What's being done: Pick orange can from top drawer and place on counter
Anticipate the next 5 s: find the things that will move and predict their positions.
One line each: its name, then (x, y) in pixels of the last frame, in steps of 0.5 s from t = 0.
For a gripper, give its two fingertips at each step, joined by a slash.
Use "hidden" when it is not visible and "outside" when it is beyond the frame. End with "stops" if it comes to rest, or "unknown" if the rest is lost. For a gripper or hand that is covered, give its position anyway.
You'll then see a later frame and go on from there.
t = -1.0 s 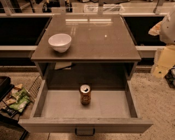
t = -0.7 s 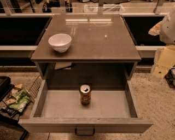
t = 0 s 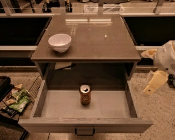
orange soda can: (85, 95) (85, 95) (85, 95) (85, 95) (85, 95) (86, 94) (86, 94) (96, 84) (109, 65) (112, 44) (114, 25)
robot gripper: (142, 95)/(141, 55) (127, 103)/(130, 68) (112, 105)/(117, 73) (98, 106)/(105, 76) (85, 107)/(94, 78) (79, 100)/(86, 81) (78, 95)/(81, 83) (86, 85)/(89, 74) (97, 66)/(100, 54) (100, 41)/(103, 33) (103, 19)/(106, 15)

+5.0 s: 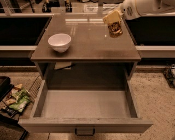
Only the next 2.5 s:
orange soda can: (114, 25) (117, 29) (117, 40) stops
robot gripper: (103, 19)/(106, 15) (108, 24)/(110, 21) (110, 35)/(113, 32) (110, 35)/(113, 32) (109, 36)/(113, 31) (108, 36)/(113, 30)

